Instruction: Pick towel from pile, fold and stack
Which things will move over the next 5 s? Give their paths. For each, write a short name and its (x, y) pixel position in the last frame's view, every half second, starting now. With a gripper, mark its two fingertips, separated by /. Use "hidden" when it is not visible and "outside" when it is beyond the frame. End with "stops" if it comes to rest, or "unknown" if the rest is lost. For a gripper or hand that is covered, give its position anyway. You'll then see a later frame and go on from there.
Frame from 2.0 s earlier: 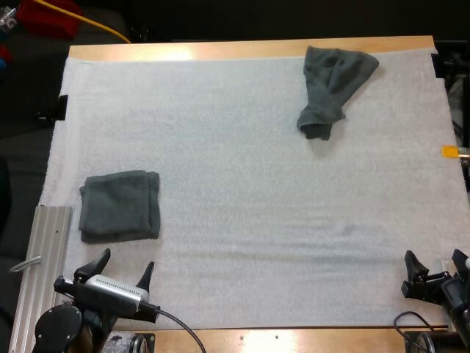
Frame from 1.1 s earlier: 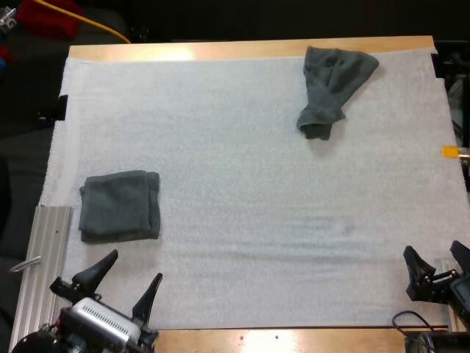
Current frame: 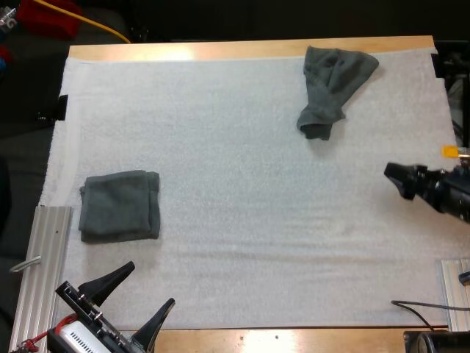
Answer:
dark gray towel: (333, 86) (333, 86) (333, 86) (333, 86) (333, 86) (333, 86) (334, 88) (336, 91) (338, 94) (318, 126) (299, 157)
robot's left gripper: (134, 273)/(169, 306) (134, 273)/(169, 306) (134, 273)/(169, 306) (135, 273)/(169, 305) (135, 274)/(169, 306) (135, 274)/(169, 306) (136, 274)/(169, 306) (136, 274)/(169, 306) (137, 266)/(170, 297) (135, 262)/(169, 293) (134, 261)/(168, 292)
robot's right gripper: (390, 170)/(430, 164) (357, 134)/(389, 139) (334, 116)/(362, 128) (314, 115)/(339, 130) (311, 110)/(333, 128) (308, 96)/(326, 116) (309, 100)/(320, 113) (316, 107)/(317, 107) (332, 82)/(332, 82) (337, 83)/(338, 83) (285, 135)/(286, 135)

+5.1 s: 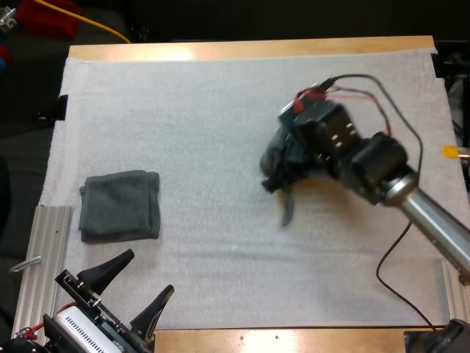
dark gray towel: (295, 163) (282, 197) (273, 218) stops
robot's left gripper: (134, 261)/(168, 292) (135, 261)/(168, 292) (135, 261)/(168, 292) (146, 274)/(176, 306) (151, 284)/(179, 313) (156, 274)/(183, 297) (173, 269)/(196, 292) (184, 275)/(206, 300) (185, 275)/(206, 301) (184, 275)/(206, 300) (179, 270)/(203, 294)
robot's right gripper: (276, 147)/(277, 147) (251, 197)/(252, 195) (230, 237)/(242, 197) (267, 217)/(290, 177) (302, 186)/(334, 156) (307, 171)/(339, 149) (287, 172)/(316, 153) (281, 171)/(308, 154) (275, 169)/(303, 152) (253, 212)/(277, 192) (251, 229)/(277, 215)

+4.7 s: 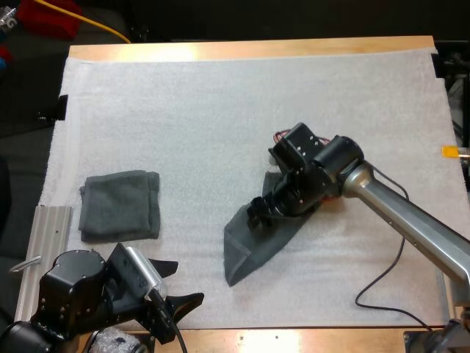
dark gray towel: (273, 218) (273, 218) (273, 218) (273, 218) (273, 218) (273, 218) (273, 218) (268, 199) (263, 178) (260, 163) (269, 200)
robot's right gripper: (252, 222)/(276, 204) (247, 230)/(272, 217) (245, 242)/(269, 230) (234, 244)/(257, 236) (224, 251)/(247, 244) (232, 248)/(242, 245) (237, 241)/(238, 241) (235, 177)/(235, 176) (233, 127)/(233, 126) (254, 126)/(254, 125) (299, 198)/(299, 197)

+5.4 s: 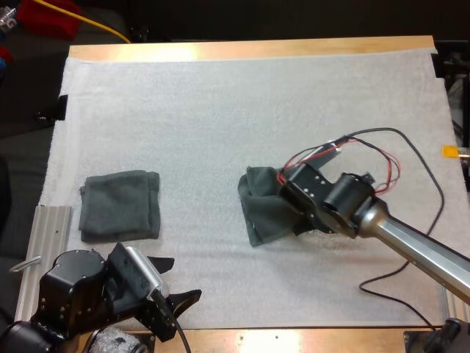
dark gray towel: (278, 204) (281, 208) (284, 212) (286, 215) (286, 215) (286, 215) (286, 215) (286, 215) (286, 215) (285, 215) (282, 213)
robot's left gripper: (176, 266)/(201, 290) (177, 263)/(202, 288) (203, 249)/(226, 267) (218, 248)/(241, 257) (239, 253)/(264, 260) (254, 251)/(279, 259) (263, 239)/(289, 247) (264, 239)/(290, 246) (265, 243)/(287, 254) (273, 245)/(277, 247) (259, 245)/(262, 247)
robot's right gripper: (332, 192)/(332, 192) (365, 226)/(365, 225) (374, 235)/(374, 234) (370, 236)/(371, 236) (370, 236)/(371, 235) (370, 236)/(370, 235) (370, 236)/(370, 235) (370, 236)/(370, 235) (370, 236)/(370, 235) (370, 236)/(370, 235) (364, 233)/(364, 233)

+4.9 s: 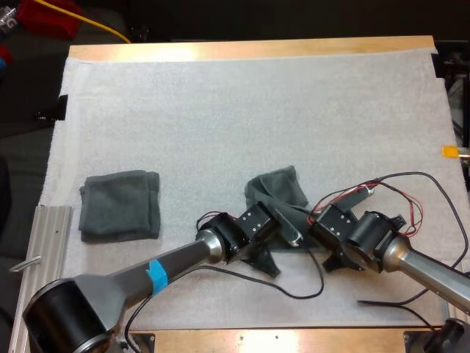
dark gray towel: (283, 215) (278, 208) (275, 203) (275, 201) (281, 224) (285, 262) (283, 281) (271, 263) (265, 242) (265, 225) (264, 215)
robot's left gripper: (264, 246)/(268, 248) (247, 223)/(251, 226) (226, 191)/(230, 194) (214, 179)/(219, 182) (217, 215)/(221, 219) (227, 247)/(232, 251) (235, 268)/(239, 271) (216, 259)/(220, 263) (207, 212)/(211, 215) (213, 181)/(217, 183) (213, 163)/(217, 165)
robot's right gripper: (366, 233)/(367, 233) (349, 217)/(349, 217) (341, 190)/(342, 190) (344, 174)/(345, 173) (353, 189)/(354, 189) (343, 229)/(344, 228) (336, 236)/(336, 236) (335, 219)/(336, 219) (328, 174)/(328, 174) (322, 155)/(323, 154) (321, 146)/(322, 146)

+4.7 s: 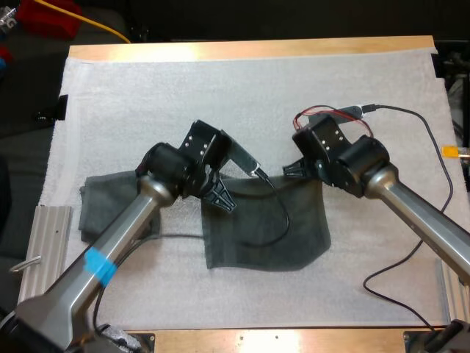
dark gray towel: (264, 220) (264, 213) (263, 204) stops
robot's left gripper: (212, 172)/(216, 175) (212, 158)/(215, 160) (209, 142)/(216, 146) (185, 120)/(215, 134) (176, 123)/(210, 132) (167, 144)/(205, 150) (148, 187)/(187, 195) (142, 225)/(179, 235) (150, 248)/(185, 258) (152, 252)/(186, 263) (154, 253)/(188, 264)
robot's right gripper: (324, 150)/(324, 150) (318, 142)/(319, 142) (317, 138)/(318, 138) (313, 118)/(338, 107) (312, 129)/(346, 108) (319, 146)/(356, 125) (308, 182)/(345, 156) (326, 203)/(367, 178) (356, 240)/(398, 220) (337, 247)/(375, 227) (322, 254)/(356, 237)

